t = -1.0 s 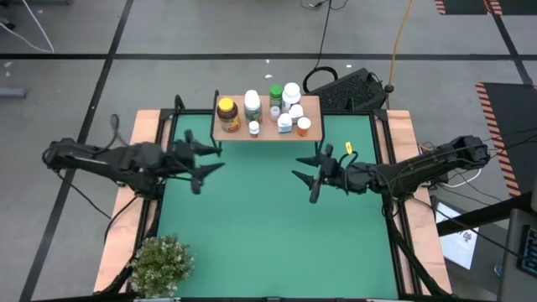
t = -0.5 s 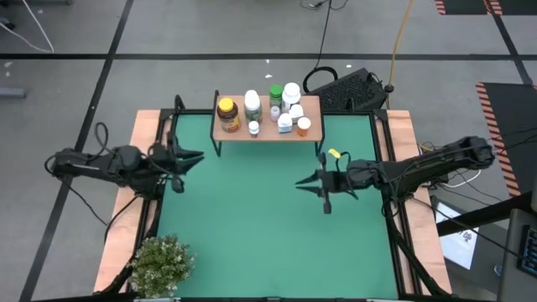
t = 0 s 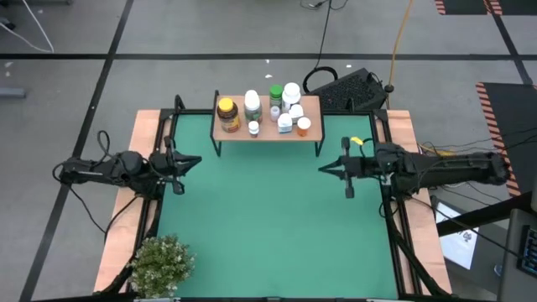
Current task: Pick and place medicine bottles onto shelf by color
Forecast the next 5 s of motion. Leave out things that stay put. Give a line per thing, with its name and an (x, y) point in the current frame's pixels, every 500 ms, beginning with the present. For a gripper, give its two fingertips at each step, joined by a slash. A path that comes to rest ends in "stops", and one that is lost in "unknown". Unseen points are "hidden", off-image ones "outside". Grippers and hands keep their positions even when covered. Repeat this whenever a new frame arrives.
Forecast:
robot's left gripper: (202, 158)/(203, 159) (205, 166)/(205, 167) (205, 167)/(205, 168) (207, 169)/(207, 170) (204, 167)/(204, 167) (205, 168)/(205, 168) (204, 170)/(204, 170) (209, 171)/(209, 171) stops
robot's right gripper: (318, 169)/(318, 169) (329, 175)/(329, 175) (331, 171)/(331, 171) (335, 176)/(335, 176) (336, 168)/(336, 168) (340, 171)/(340, 171) (336, 183)/(336, 183) (336, 188)/(336, 188) (335, 190)/(335, 190) (340, 199)/(340, 199) (337, 190)/(337, 190)

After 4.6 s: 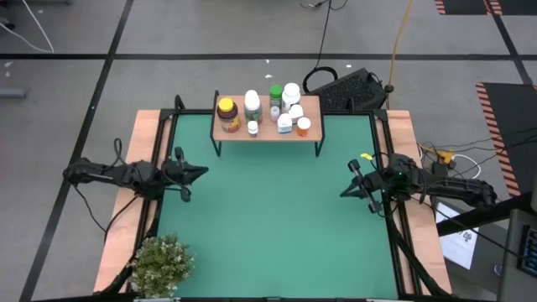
robot's right gripper: (340, 198)/(340, 198) (336, 190)/(336, 190) (335, 188)/(335, 188) stops

